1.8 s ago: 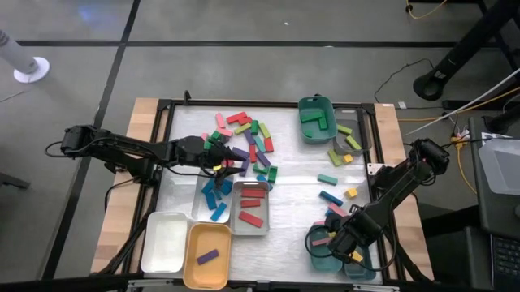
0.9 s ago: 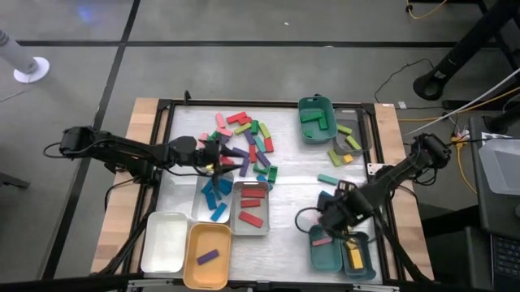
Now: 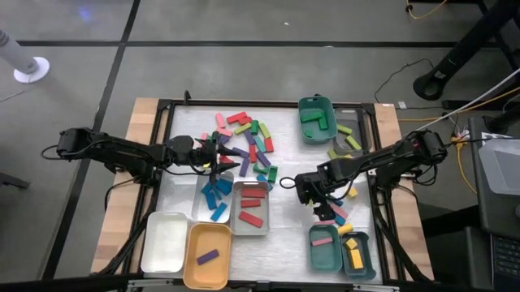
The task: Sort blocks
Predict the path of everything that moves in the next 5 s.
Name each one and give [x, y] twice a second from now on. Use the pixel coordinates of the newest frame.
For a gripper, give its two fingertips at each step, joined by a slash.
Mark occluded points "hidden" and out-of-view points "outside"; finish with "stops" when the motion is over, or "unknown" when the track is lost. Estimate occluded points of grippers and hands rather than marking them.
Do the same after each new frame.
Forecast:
pink block: [323, 222] [323, 222] [323, 222] [323, 222] [323, 222] hidden [322, 221] [321, 220] [317, 215] [302, 204] [297, 195]
robot's right gripper: [314, 214]/[309, 201] [317, 222]/[311, 209] [317, 226]/[311, 214] [316, 224]/[310, 212] [307, 211]/[303, 197] [321, 223]/[315, 210] [315, 217]/[310, 203] [317, 220]/[311, 207] [317, 221]/[312, 208] [298, 204]/[297, 190] [295, 200]/[298, 187]

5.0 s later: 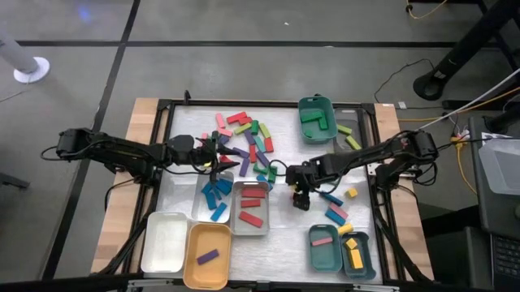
pink block: [297, 195] hidden hidden hidden hidden [318, 254] stops
robot's right gripper: [295, 200]/[298, 187] [298, 204]/[301, 193] [302, 202]/[303, 198] [309, 222]/[309, 217] [329, 250]/[329, 244] [328, 252]/[328, 240] [331, 198]/[332, 188] [339, 180]/[340, 172] [333, 184]/[334, 176] [329, 184]/[331, 177] [327, 182]/[328, 178]

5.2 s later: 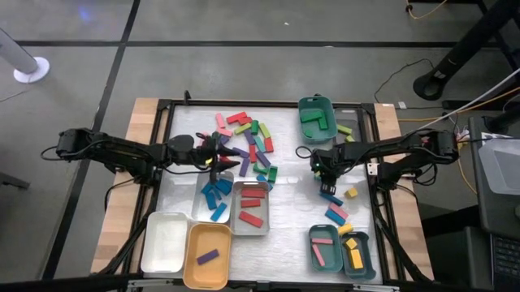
teal block: [327, 179] [303, 160] [280, 141] [267, 133] [263, 131] [265, 131] [226, 150] [196, 207] [178, 230] [179, 243] [180, 246]
robot's left gripper: [240, 155]/[240, 163] [239, 143]/[240, 148] [250, 138]/[253, 143] [266, 131]/[269, 137] [266, 128]/[268, 130] [265, 126]/[266, 127] [231, 151]/[231, 153] [199, 209]/[199, 210] [181, 225]/[183, 227] stops
robot's right gripper: [323, 180]/[324, 176] [284, 161]/[284, 156] [269, 140]/[271, 134] [266, 135]/[268, 130] [265, 136]/[267, 131] [265, 139]/[269, 129] [268, 147]/[273, 135] [265, 150]/[270, 139] [264, 148]/[269, 137] [266, 137]/[274, 129] [263, 141]/[271, 134]

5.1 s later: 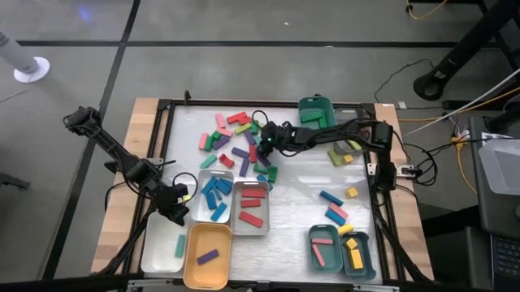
red block: hidden hidden hidden hidden hidden [247, 200] [248, 203] [251, 207] [253, 212] stops
robot's left gripper: [179, 222]/[184, 225] [181, 221]/[184, 224] [183, 220]/[186, 223] [191, 219]/[193, 223] [200, 218]/[200, 223] [216, 179]/[218, 185] [217, 155]/[220, 161] [213, 142]/[218, 146] [206, 141]/[213, 144] [205, 147]/[211, 150] [206, 147]/[211, 150]
robot's right gripper: [262, 141]/[270, 134] [268, 147]/[277, 141] [272, 150]/[278, 145] [266, 150]/[270, 145] [254, 158]/[256, 153] [246, 195]/[244, 189] [247, 211]/[244, 203] [247, 209]/[243, 196] [249, 203]/[246, 190] [252, 194]/[249, 181] [258, 188]/[255, 176]

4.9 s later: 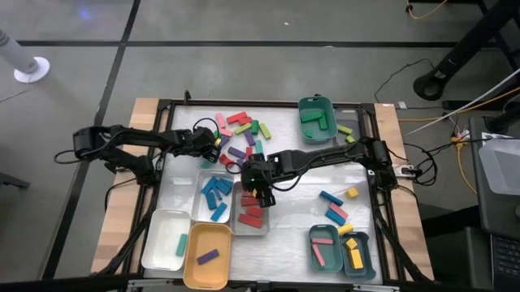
green block: hidden hidden hidden [244, 143] [247, 138] [246, 132] [246, 132] [248, 136] stops
robot's left gripper: [206, 148]/[210, 150] [211, 140]/[215, 142] [221, 142]/[224, 145] [247, 144]/[248, 148] [249, 140]/[251, 145] [248, 135]/[250, 140] [248, 134]/[250, 139] [249, 140]/[251, 145] stops
robot's right gripper: [253, 191]/[251, 178] [276, 166]/[275, 154] [285, 141]/[287, 132] [258, 150]/[256, 140] [249, 147]/[250, 135] [249, 144]/[253, 134] [251, 136]/[256, 126] [248, 140]/[252, 129] [248, 141]/[251, 130] [248, 143]/[249, 132] [246, 143]/[246, 137]

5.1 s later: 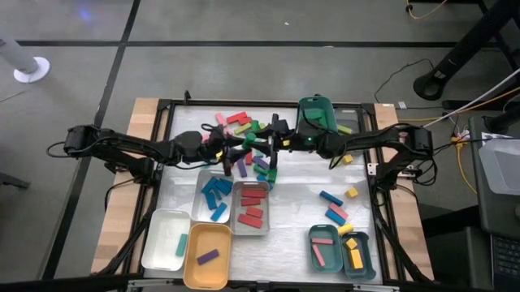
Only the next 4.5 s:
green block: [249, 140] [275, 130] [301, 119] [311, 116] [309, 120] stops
robot's left gripper: [249, 141]/[252, 149] [245, 133]/[249, 141] [236, 120]/[241, 127] [226, 126]/[232, 131] [216, 128]/[223, 133] [214, 130]/[222, 135] [213, 133]/[220, 136] [225, 132]/[229, 134] [247, 129]/[249, 131] [255, 140]/[256, 143]
robot's right gripper: [247, 141]/[248, 134] [281, 113]/[285, 107] [314, 101]/[320, 96] [312, 108]/[317, 103] [309, 111]/[318, 103] [309, 111]/[318, 103] [309, 111]/[318, 103] [290, 125]/[295, 116] [269, 137]/[269, 124] [261, 157]/[258, 142]

